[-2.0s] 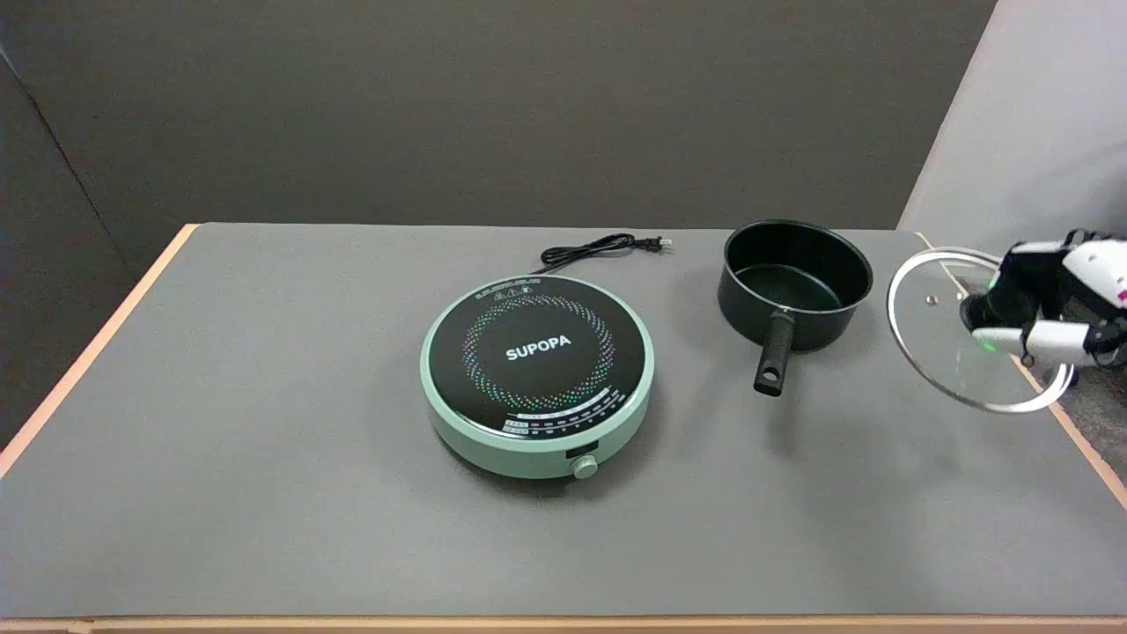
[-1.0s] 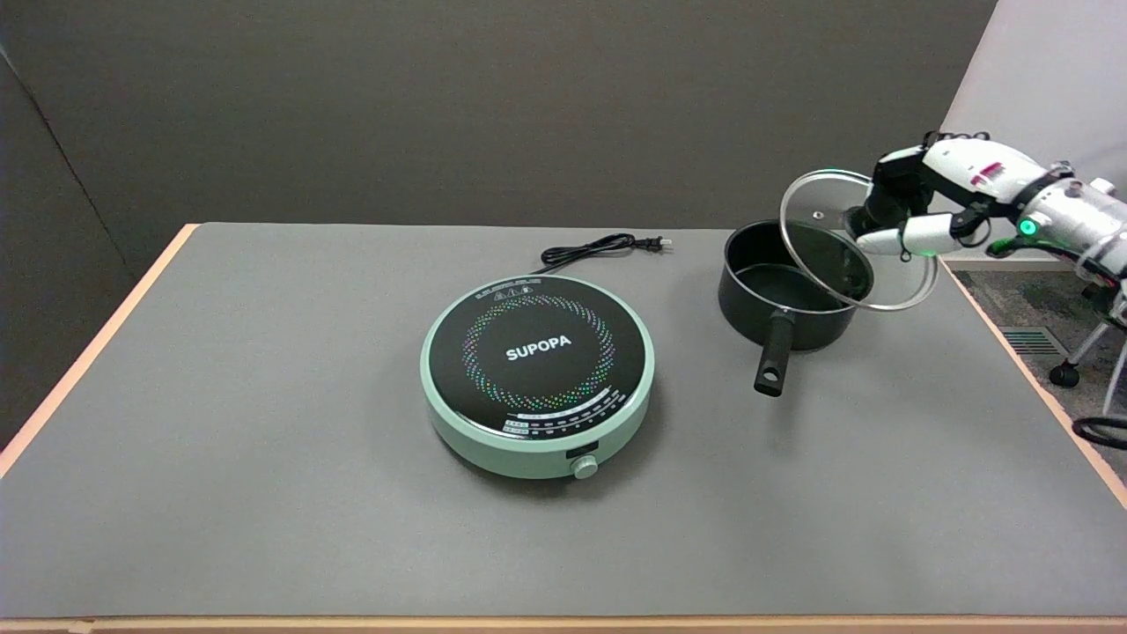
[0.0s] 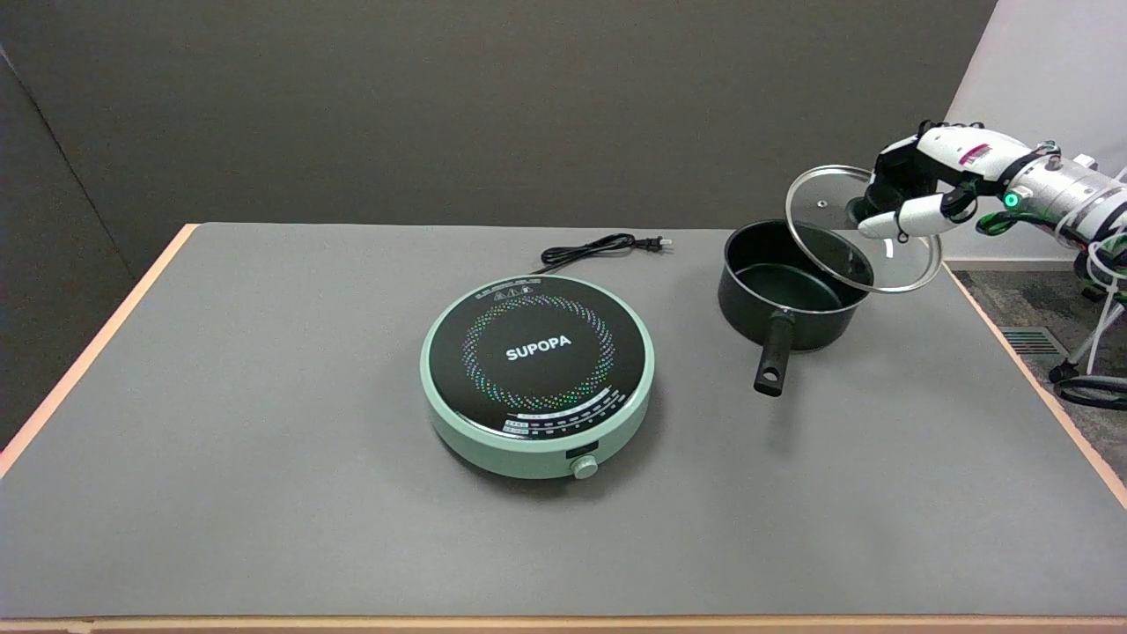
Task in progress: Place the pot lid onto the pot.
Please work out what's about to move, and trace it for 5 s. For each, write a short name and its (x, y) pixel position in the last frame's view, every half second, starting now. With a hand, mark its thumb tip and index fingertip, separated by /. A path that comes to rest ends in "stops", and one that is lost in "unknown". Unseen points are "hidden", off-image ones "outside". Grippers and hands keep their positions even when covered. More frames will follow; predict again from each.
glass pot lid with black knob: (865, 227) (852, 217) (824, 211) (792, 210) (775, 218) (777, 222) (787, 222) (792, 231) (802, 247) stops
white five-fingered robot hand: (859, 227)/(863, 204) (847, 215)/(851, 194) (819, 209)/(822, 188) (786, 208)/(790, 187) (770, 218)/(773, 195) (770, 222)/(773, 199) (780, 224)/(778, 201) (789, 232)/(784, 211) (801, 249)/(794, 228) stops

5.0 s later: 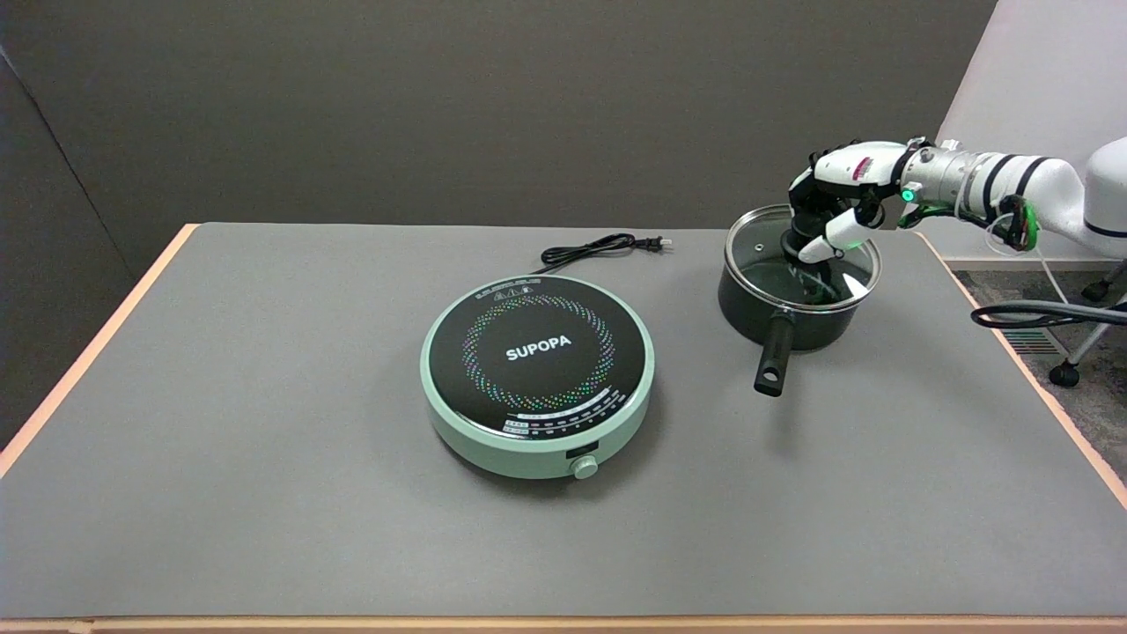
white five-fingered robot hand: (799, 255)/(796, 236) (799, 257)/(794, 238) (798, 257)/(793, 238) (796, 257)/(791, 238) (796, 257)/(791, 238) (797, 260)/(792, 239) (799, 262)/(792, 241) (801, 264)/(784, 240) (784, 273)/(768, 222) (774, 224)/(758, 145) (776, 169)/(777, 84)

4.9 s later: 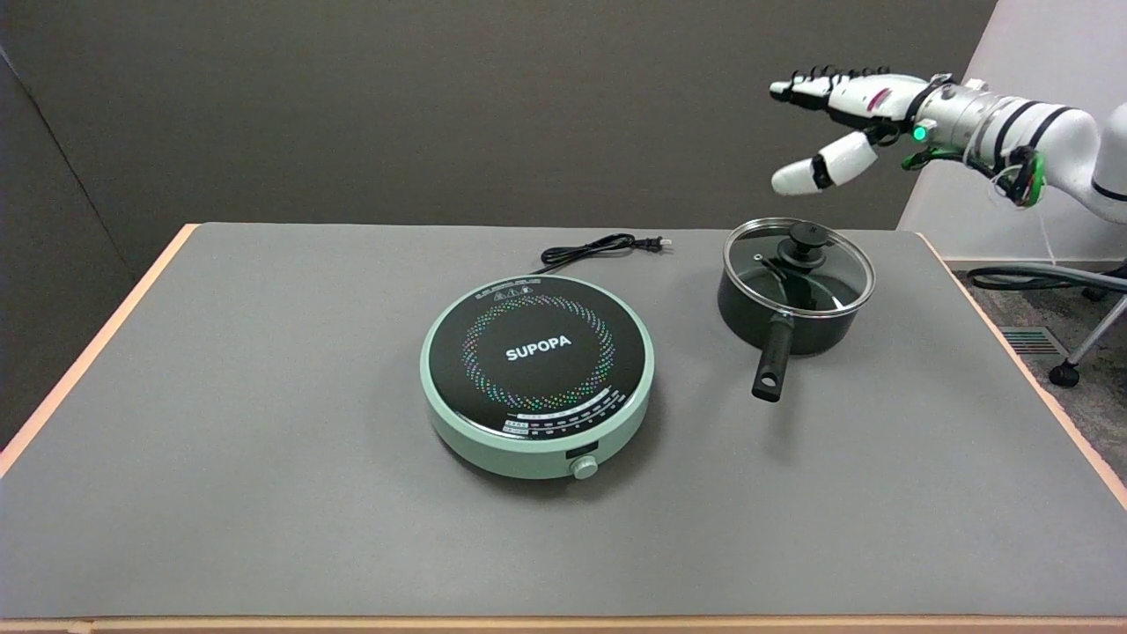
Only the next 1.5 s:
white five-fingered robot hand: (773, 181)/(770, 90) (796, 127)/(805, 66) (846, 111)/(845, 62) (886, 97)/(880, 33)

